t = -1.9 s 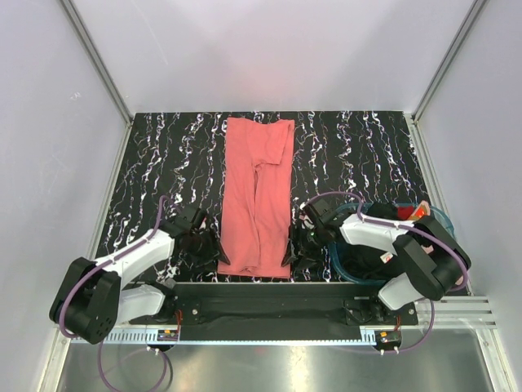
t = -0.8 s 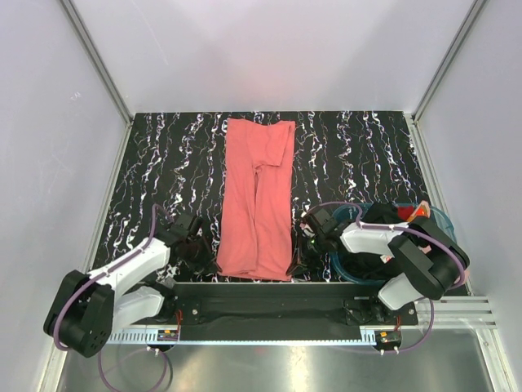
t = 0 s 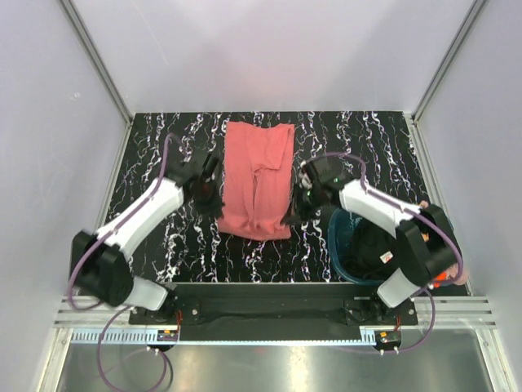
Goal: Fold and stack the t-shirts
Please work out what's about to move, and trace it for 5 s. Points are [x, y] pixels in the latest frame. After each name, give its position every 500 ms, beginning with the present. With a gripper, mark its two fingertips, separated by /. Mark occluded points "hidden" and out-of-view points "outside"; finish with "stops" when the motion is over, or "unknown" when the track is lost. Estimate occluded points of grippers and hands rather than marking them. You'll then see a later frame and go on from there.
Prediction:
coral red t-shirt: [257, 181] [258, 174] stops
robot's left gripper: [222, 216]/[222, 216] [225, 181]/[225, 181] [227, 174]/[227, 173] [216, 165]/[229, 162] [240, 188]/[245, 186] [240, 165]/[247, 163] [242, 198]/[248, 195] [236, 200]/[243, 197] [238, 216]/[244, 212] [237, 192]/[244, 188] [241, 175]/[246, 171]
robot's right gripper: [283, 224]/[283, 224] [285, 191]/[285, 191] [286, 181]/[286, 181] [289, 156]/[300, 161] [269, 182]/[271, 183] [278, 161]/[280, 163] [261, 200]/[261, 200] [275, 210]/[275, 210] [275, 220]/[275, 220] [275, 189]/[275, 189] [286, 183]/[286, 183]

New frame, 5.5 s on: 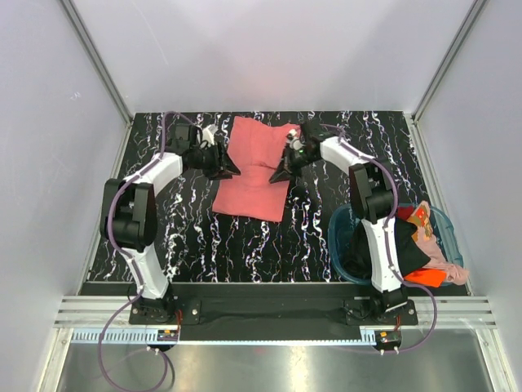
coral red t-shirt: [256, 170] [254, 176] [250, 195] [250, 195] [250, 195] [250, 196] [252, 202] [259, 224] [259, 213] [262, 202] [266, 196]
robot's left gripper: [232, 177]/[240, 173] [228, 208]/[236, 204] [214, 228]/[232, 222] [214, 261]/[229, 249] [216, 257]/[228, 244] [225, 249]/[226, 248] [223, 250]/[223, 250] [218, 264]/[218, 264] [222, 215]/[222, 215] [230, 162]/[239, 159] [221, 153]/[236, 149]
robot's right gripper: [271, 183]/[271, 183] [277, 210]/[277, 210] [294, 222]/[308, 225] [291, 238]/[304, 242] [287, 235]/[297, 239] [289, 238]/[289, 239] [290, 238]/[290, 238] [297, 264]/[297, 264] [295, 223]/[295, 223] [296, 177]/[297, 178] [301, 153]/[318, 162]

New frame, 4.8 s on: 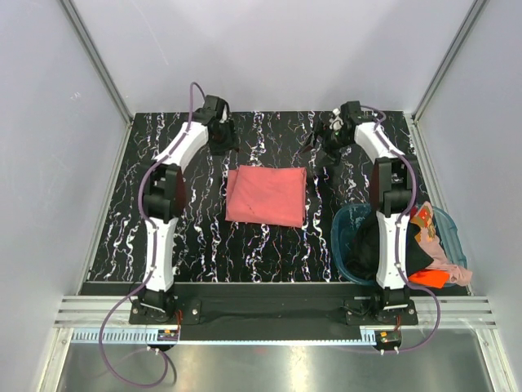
robot's left gripper: [226, 154]/[238, 150] [229, 152]/[244, 150] [236, 163]/[248, 162] [244, 164]/[249, 163] [242, 159]/[251, 158] [239, 167]/[251, 166] [245, 165]/[245, 165] [240, 163]/[240, 163] [237, 164]/[237, 164] [229, 159]/[237, 158] [244, 160]/[247, 159]
robot's right gripper: [299, 154]/[315, 166] [301, 162]/[317, 170] [297, 163]/[306, 168] [299, 172]/[302, 173] [300, 172]/[300, 172] [300, 170]/[300, 170] [300, 168]/[300, 168] [296, 170]/[296, 170] [294, 164]/[294, 164] [295, 164]/[302, 166] [286, 171]/[286, 171]

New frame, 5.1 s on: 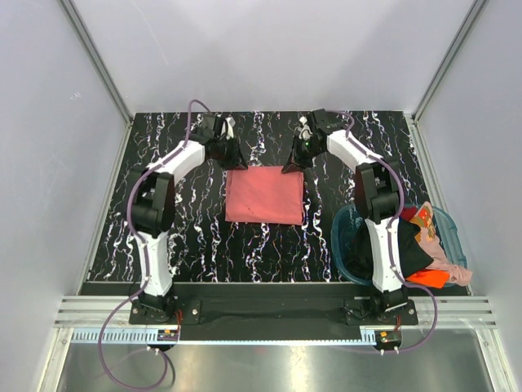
coral red t-shirt: [264, 194] [258, 191] [258, 191] [255, 196] [253, 199] [252, 201] [252, 201] [251, 201] [277, 187] [322, 162] [358, 146]
robot's left gripper: [244, 168]/[247, 167] [231, 177]/[240, 175] [239, 208]/[241, 207] [228, 215]/[232, 212] [230, 224]/[233, 222] [225, 216]/[235, 212] [212, 224]/[223, 220] [207, 230]/[220, 226] [205, 234]/[219, 229] [203, 249]/[217, 244] [207, 251]/[222, 247]
robot's right gripper: [284, 172]/[284, 172] [301, 175]/[301, 175] [264, 194]/[264, 194] [285, 207]/[285, 207] [289, 219]/[289, 219] [277, 170]/[295, 173] [275, 176]/[291, 176] [270, 180]/[281, 181] [284, 172]/[284, 172] [349, 148]/[349, 148] [386, 129]/[386, 129]

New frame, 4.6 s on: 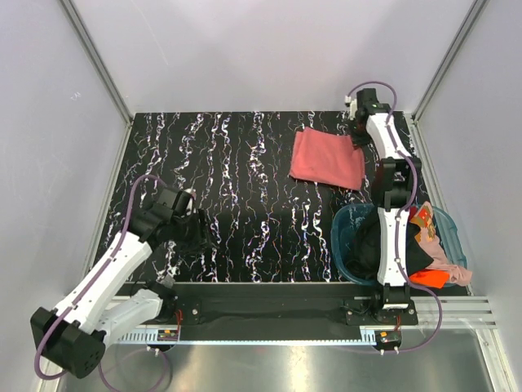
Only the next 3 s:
coral red t-shirt: [328, 159] [361, 145] [375, 139] [378, 135] stops
robot's left gripper: [203, 250]/[218, 246] [208, 248]/[223, 244] [211, 240]/[226, 237] [214, 238]/[229, 234] [218, 232]/[233, 228] [230, 214]/[253, 206] [220, 230]/[238, 223]
robot's right gripper: [357, 148]/[357, 148] [391, 128]/[391, 128] [401, 125]/[401, 125] [403, 120]/[405, 120] [394, 116]/[419, 111] [330, 103]/[356, 104] [329, 199]/[350, 199]

